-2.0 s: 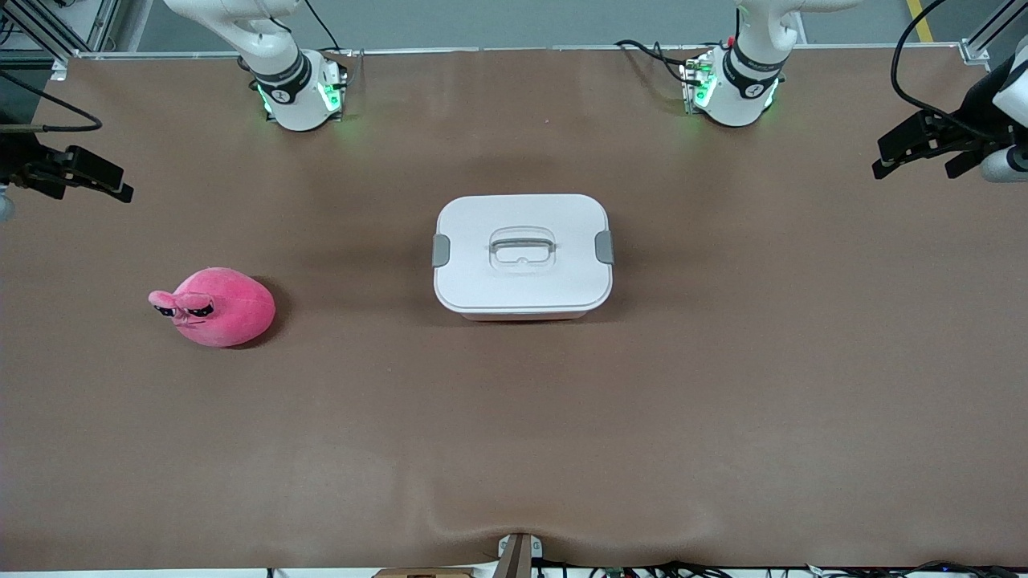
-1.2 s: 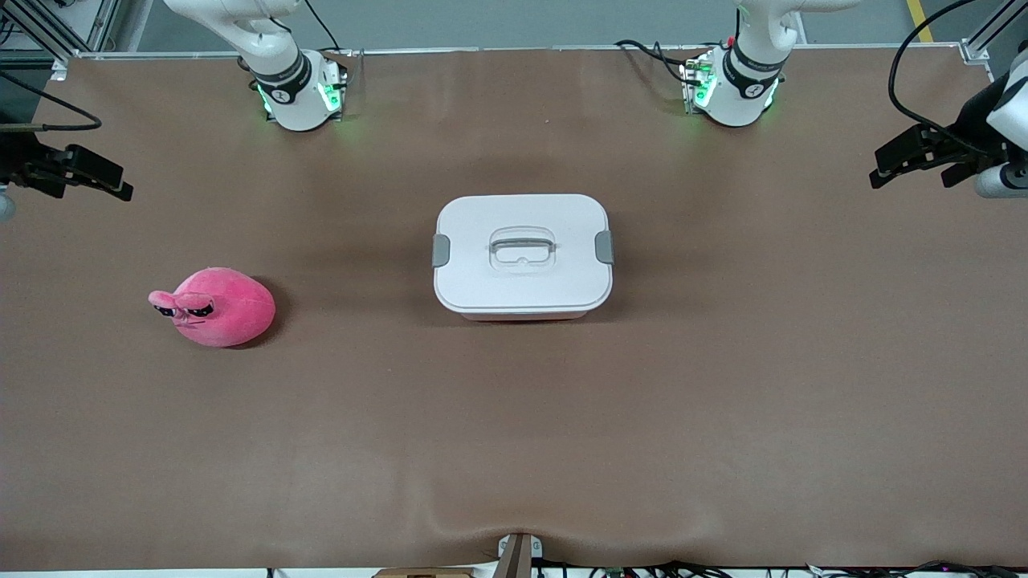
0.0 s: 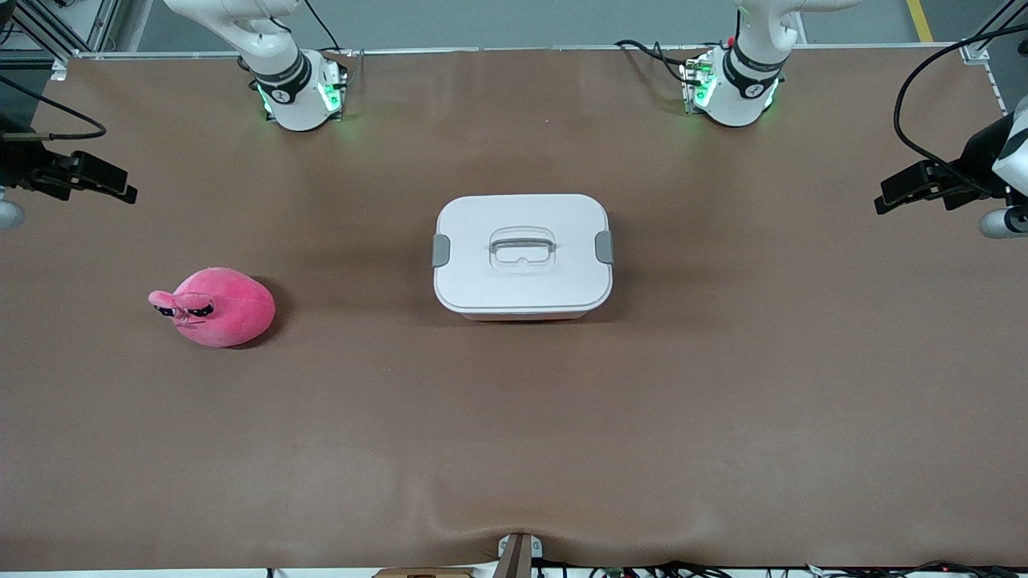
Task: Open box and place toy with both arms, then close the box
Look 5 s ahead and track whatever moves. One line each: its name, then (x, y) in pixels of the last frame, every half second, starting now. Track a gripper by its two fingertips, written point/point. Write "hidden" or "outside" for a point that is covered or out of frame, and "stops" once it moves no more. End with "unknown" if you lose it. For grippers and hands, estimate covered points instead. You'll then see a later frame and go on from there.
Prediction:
robot's left gripper: (879, 209)/(943, 205) (847, 216)/(909, 207) (804, 226)/(862, 210) (757, 240)/(811, 218) (701, 253)/(748, 223) (641, 256)/(681, 220) (600, 256)/(632, 215) (558, 252)/(582, 208) (538, 257)/(552, 212) (528, 261)/(537, 217) (520, 265)/(527, 222)
robot's right gripper: (71, 194)/(132, 197) (78, 202)/(139, 204) (89, 211)/(149, 213) (89, 253)/(148, 242) (100, 298)/(156, 276) (115, 319)/(168, 294) (120, 333)/(171, 305) (125, 339)/(174, 312) (135, 338)/(182, 311) (157, 322)/(200, 296) (169, 315)/(211, 289)

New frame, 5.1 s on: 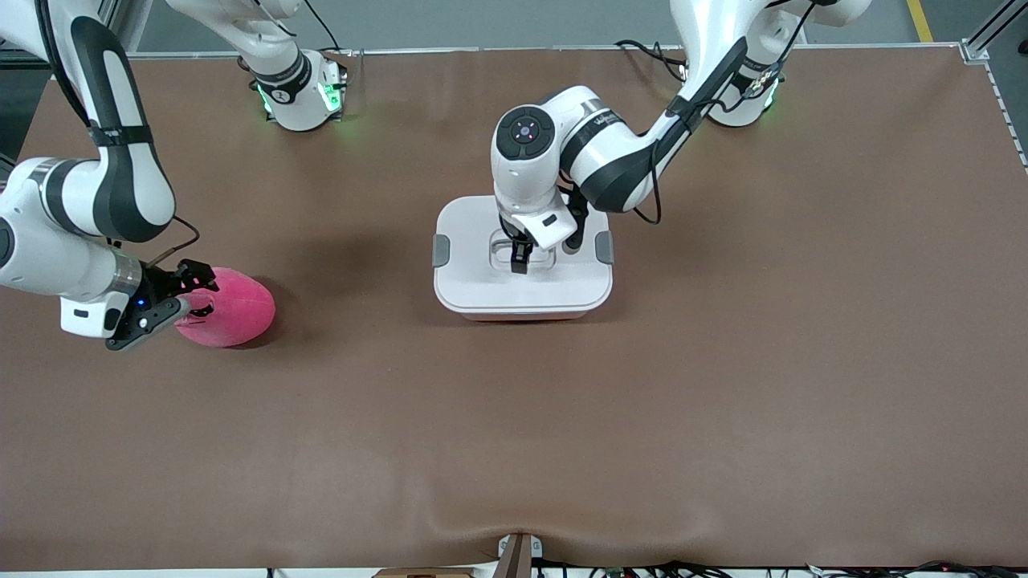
pink plush toy: (217, 307) (217, 307) (231, 312) (244, 318) (263, 322) (335, 307) (377, 297) (391, 292) (439, 260) (464, 243) (473, 234)
white box lid with grey handle: (522, 254) (522, 254) (533, 263) (543, 271) (557, 281) (613, 307) (665, 327) (712, 341) (734, 346) stops
robot's left gripper: (521, 266)/(528, 226) (525, 257)/(527, 243) (525, 254)/(525, 250) (523, 251)/(523, 248) (564, 276)/(564, 272) (622, 303)/(622, 299) (679, 328)/(679, 324) (724, 340)/(724, 336) (750, 344)/(750, 341) stops
robot's right gripper: (171, 314)/(213, 288) (178, 308)/(217, 282) (199, 299)/(209, 292) (200, 300)/(206, 295) (242, 304)/(248, 297) (334, 280)/(337, 272) (371, 264)/(372, 256) (387, 256)/(385, 249) (438, 224)/(433, 218) (471, 198)/(465, 193) (473, 199)/(467, 194)

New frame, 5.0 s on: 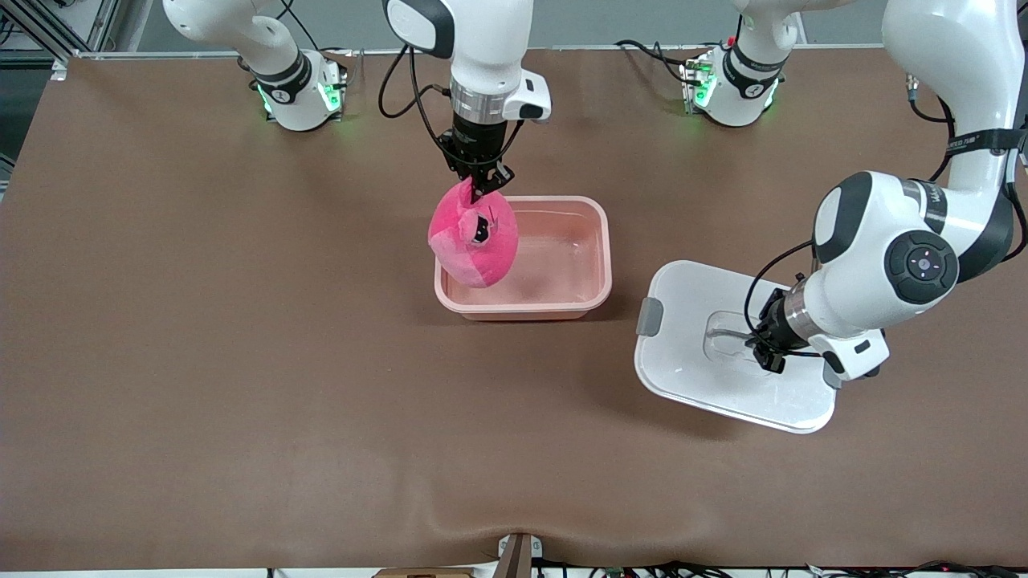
pink plush toy: (474, 234) (469, 233) (544, 258) (543, 258) (541, 258) (540, 258) (540, 258) hidden hidden hidden hidden
white box lid with grey handle: (737, 347) (737, 347) (740, 347) (722, 341) (704, 336) (674, 326) (624, 308) (587, 292) (559, 277) (532, 262) (524, 259)
robot's left gripper: (752, 345)/(752, 341) (752, 345)/(752, 341) (756, 346)/(757, 342) (755, 345)/(756, 341) (734, 340)/(735, 336) (692, 326)/(692, 323) (641, 308)/(642, 304) (594, 288)/(594, 284) (553, 266)/(553, 262) (533, 252)/(533, 249) (527, 248)/(527, 245)
robot's right gripper: (474, 199)/(467, 194) (474, 201)/(464, 192) (469, 186)/(440, 145) (440, 208)/(421, 161) (444, 200)/(436, 153) (400, 203)/(420, 157) (320, 236)/(359, 190) (213, 277)/(269, 240) (102, 270)/(168, 248) (72, 216)/(133, 208) (70, 192)/(130, 192)

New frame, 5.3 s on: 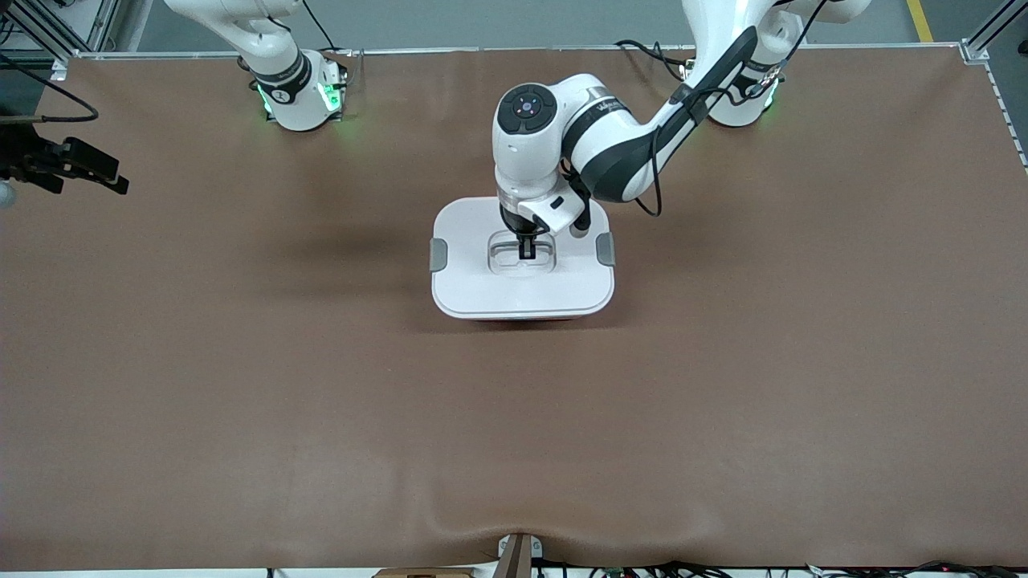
robot's left gripper: (525, 250)/(525, 247) (528, 249)/(528, 246) (526, 248)/(526, 245) (525, 246)/(525, 243) (526, 247)/(526, 244) (525, 256)/(524, 232) (548, 269)/(551, 225) (597, 303)/(606, 256) (639, 322)/(658, 276) (681, 336)/(709, 292) (734, 334)/(776, 299)
robot's right gripper: (63, 188)/(124, 188) (48, 200)/(112, 198) (66, 201)/(129, 197) (80, 205)/(141, 200) (77, 205)/(137, 200) (69, 205)/(130, 200) (76, 211)/(136, 206) (80, 218)/(140, 213) (78, 221)/(138, 217) (78, 221)/(138, 217) (69, 221)/(131, 217)

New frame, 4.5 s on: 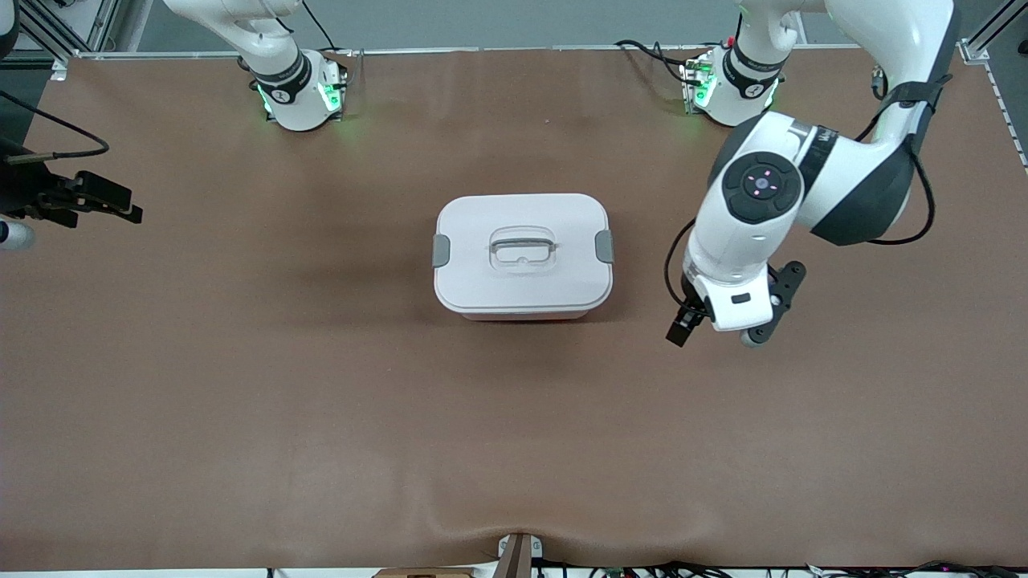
robot's left gripper: (680, 336)/(707, 292) (733, 335)/(774, 299) (784, 307)/(836, 275) (875, 262)/(936, 237) (894, 203)/(963, 186) (925, 171)/(999, 167) (926, 173)/(1000, 169) (916, 185)/(987, 182) stops
robot's right gripper: (78, 221)/(138, 217) (70, 221)/(131, 217) (67, 221)/(129, 217) (63, 220)/(126, 217) stops

